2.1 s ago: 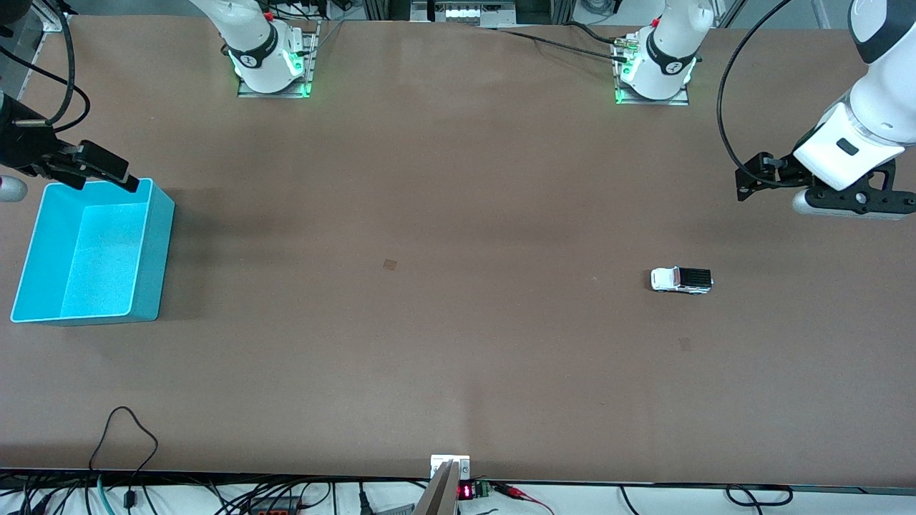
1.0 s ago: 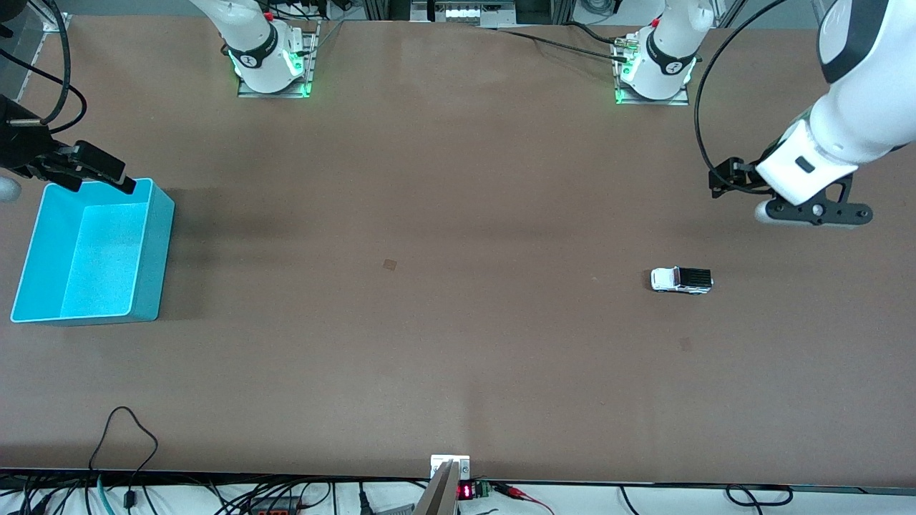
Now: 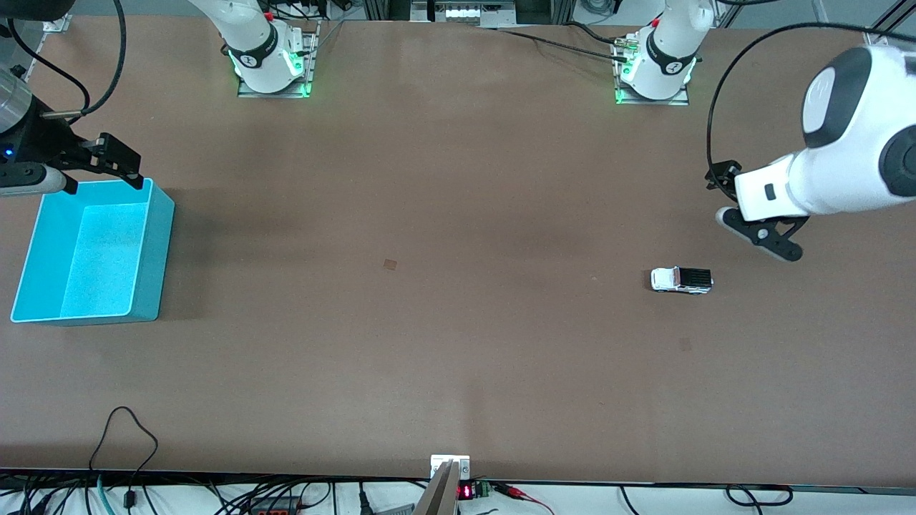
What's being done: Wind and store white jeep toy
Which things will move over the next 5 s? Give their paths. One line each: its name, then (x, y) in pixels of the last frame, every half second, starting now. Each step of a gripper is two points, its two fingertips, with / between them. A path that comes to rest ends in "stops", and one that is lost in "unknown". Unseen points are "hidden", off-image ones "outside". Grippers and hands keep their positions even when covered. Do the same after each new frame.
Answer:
white jeep toy: (681, 280) (681, 280) (681, 280) (681, 280) (681, 280) (693, 280) (723, 280) (752, 279) (768, 278) (763, 276) (713, 275)
robot's left gripper: (713, 184)/(756, 209) (699, 218)/(723, 254) (699, 252)/(708, 290) (687, 258)/(694, 294) (684, 266)/(688, 288) (685, 268)/(687, 287) (709, 268)/(713, 287) (755, 267)/(759, 285) (773, 266)/(776, 285) (764, 257)/(768, 288) (769, 252)/(772, 290)

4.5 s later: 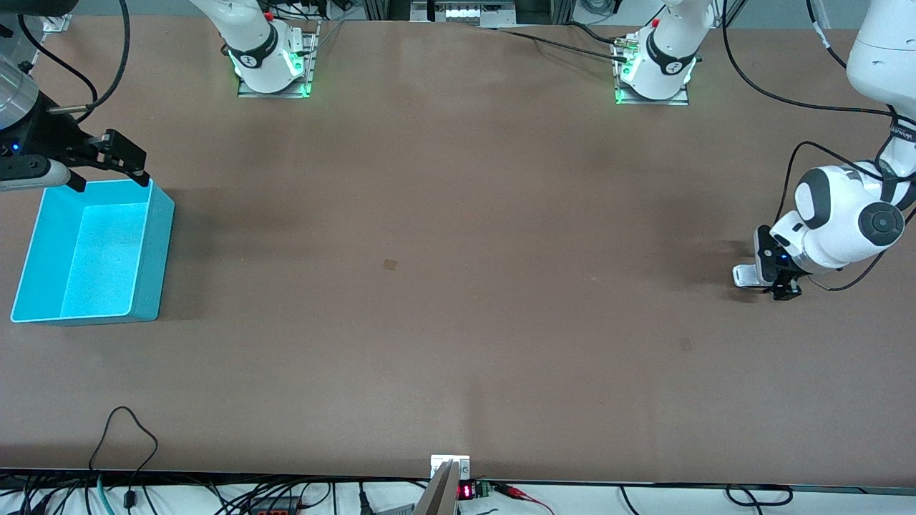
white jeep toy: (763, 276) (711, 275) (660, 274) (590, 273) (493, 271) (392, 270) (305, 268) (247, 267) (222, 266) stops
robot's left gripper: (764, 257)/(768, 289) (769, 252)/(772, 290) (753, 241)/(765, 280) (731, 232)/(757, 271) (719, 230)/(765, 262) (742, 217)/(799, 229) (762, 184)/(822, 187) (762, 180)/(822, 182) (762, 181)/(821, 183) (750, 187)/(808, 190) (743, 188)/(800, 191)
robot's right gripper: (87, 190)/(146, 184) (85, 190)/(143, 184) (76, 191)/(134, 186) (82, 188)/(140, 184) (87, 187)/(144, 182) (88, 187)/(146, 182) (89, 187)/(147, 182) (91, 188)/(149, 182) (123, 207)/(180, 199) (131, 207)/(186, 200) (146, 219)/(198, 207)

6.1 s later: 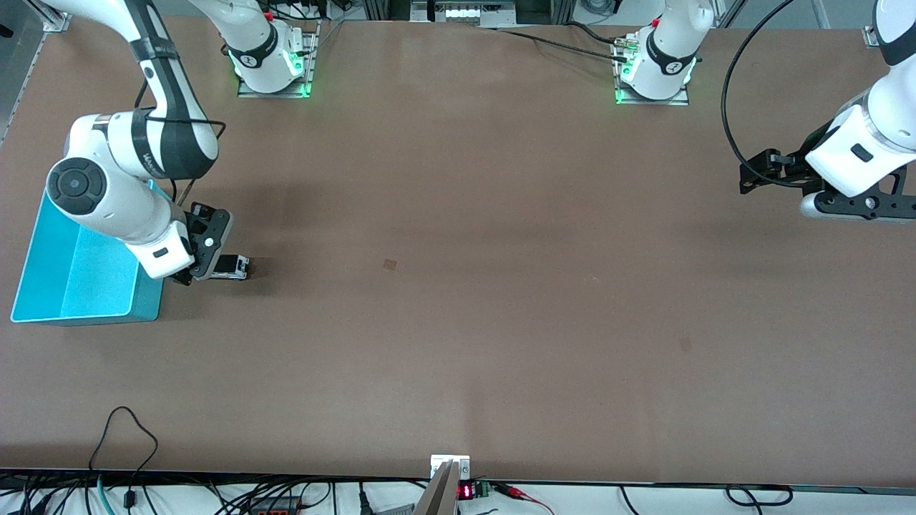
white jeep toy: (222, 266) (222, 266) (222, 266) (220, 268) (214, 274) (209, 279) (182, 275) (139, 262) (96, 249) (90, 243) (101, 241)
robot's right gripper: (202, 276)/(219, 236) (207, 282)/(219, 244) (209, 286)/(220, 249) (215, 285)/(226, 250) (219, 281)/(226, 257) (216, 286)/(221, 266) (177, 305)/(189, 284) (112, 290)/(134, 274) (70, 261)/(94, 252) (76, 252)/(99, 249) (94, 243)/(115, 242)

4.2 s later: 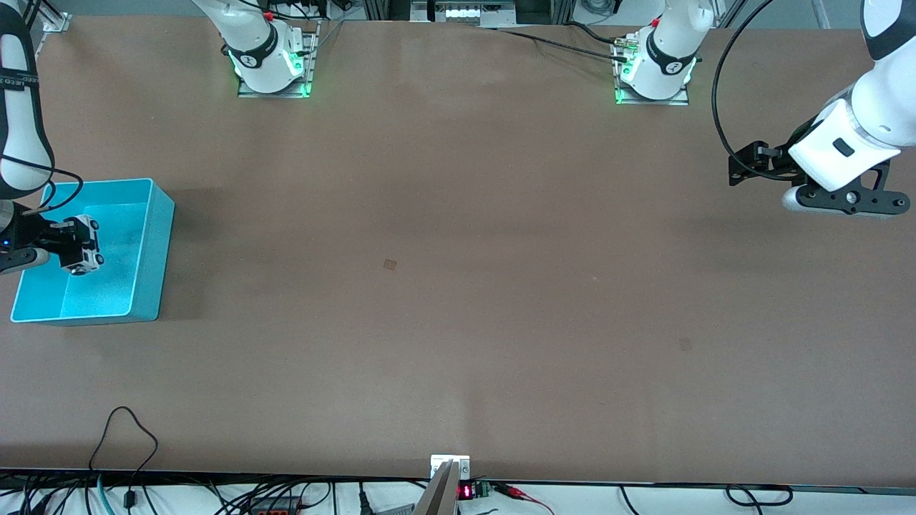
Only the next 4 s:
white jeep toy: (83, 245) (94, 242) (104, 240) stops
robot's right gripper: (69, 254)/(93, 248) (85, 249)/(107, 247) (96, 242)/(116, 240) (94, 242)/(118, 240) (71, 249)/(111, 245) (58, 254)/(107, 240) (79, 241)/(130, 225) (101, 212)/(154, 204) (85, 185)/(141, 182)

